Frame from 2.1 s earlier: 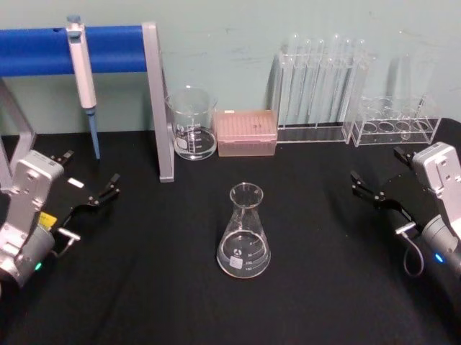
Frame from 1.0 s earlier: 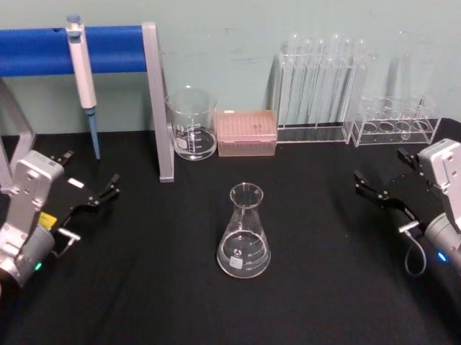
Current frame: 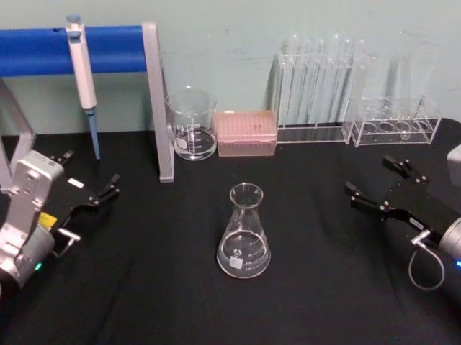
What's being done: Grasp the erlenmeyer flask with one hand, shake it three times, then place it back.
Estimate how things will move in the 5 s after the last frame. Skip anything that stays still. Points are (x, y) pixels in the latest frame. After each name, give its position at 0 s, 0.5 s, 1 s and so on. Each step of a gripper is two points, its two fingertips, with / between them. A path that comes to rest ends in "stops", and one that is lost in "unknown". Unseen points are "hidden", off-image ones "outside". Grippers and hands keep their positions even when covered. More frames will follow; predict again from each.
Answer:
robot's right gripper: (352, 187)/(389, 162) (329, 195)/(361, 164) (302, 212)/(328, 177) (274, 223)/(295, 185) (256, 229)/(274, 190) (244, 227)/(262, 189) (237, 224)/(255, 187) stops

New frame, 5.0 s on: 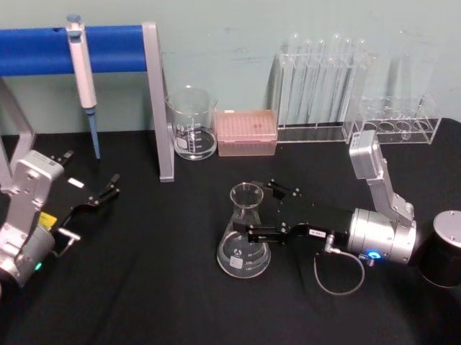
glass erlenmeyer flask: (244, 235) (244, 235) (244, 234) (244, 231) (256, 197) (276, 164) (293, 161) (272, 169) (226, 188) (225, 186) (289, 156)
robot's right gripper: (237, 223)/(254, 188) (239, 216)/(251, 193) (241, 212)/(249, 196) (242, 211)/(250, 195) (258, 170)/(269, 156) (276, 139)/(292, 127) (299, 135)/(317, 125) (279, 140)/(296, 128) (213, 170)/(226, 152) (208, 172)/(221, 153) (293, 127)/(311, 115)

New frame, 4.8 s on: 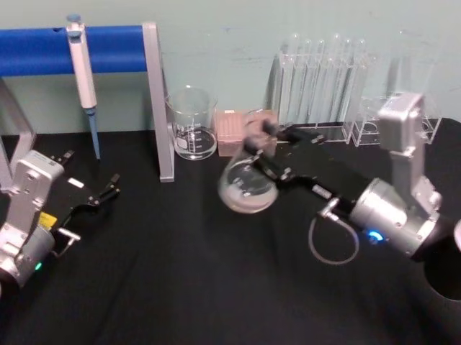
glass erlenmeyer flask: (251, 165) (344, 143) (346, 145) (261, 162) (224, 173) (270, 156) (345, 143) (340, 149) (277, 170) (238, 185) (239, 192)
robot's right gripper: (252, 142)/(268, 127) (350, 118)/(371, 109) (349, 120)/(369, 112) (262, 136)/(278, 123) (214, 151)/(229, 135) (258, 135)/(274, 121) (357, 117)/(379, 109) (347, 121)/(368, 114) (260, 148)/(276, 135) (235, 160)/(249, 145) (234, 167)/(247, 151)

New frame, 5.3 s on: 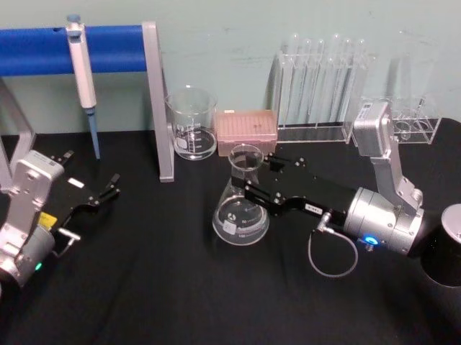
glass erlenmeyer flask: (242, 199) (245, 211) (246, 222) (245, 228) (244, 233) stops
robot's right gripper: (238, 175)/(250, 160) (241, 189)/(252, 173) (242, 201)/(252, 185) (240, 206)/(250, 190) (239, 211)/(249, 195) (240, 213)/(250, 198) (242, 213)/(252, 197) (242, 212)/(252, 196) (242, 212)/(252, 197) (242, 212)/(252, 197) (237, 220)/(256, 191)

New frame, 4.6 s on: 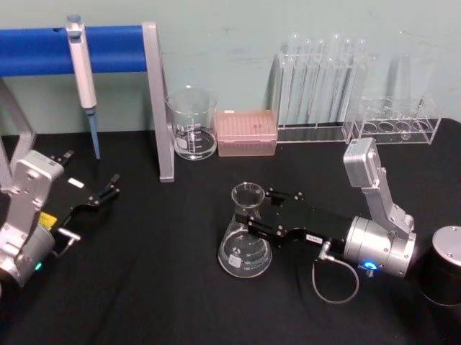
robot's right gripper: (241, 213)/(252, 196) (236, 221)/(258, 189) (236, 222)/(259, 188) (236, 224)/(259, 190) (240, 233)/(262, 199) (266, 239)/(289, 206) (289, 205)/(319, 180) (291, 159)/(328, 137) (304, 156)/(344, 139) (307, 174)/(345, 159) (307, 175)/(346, 160)

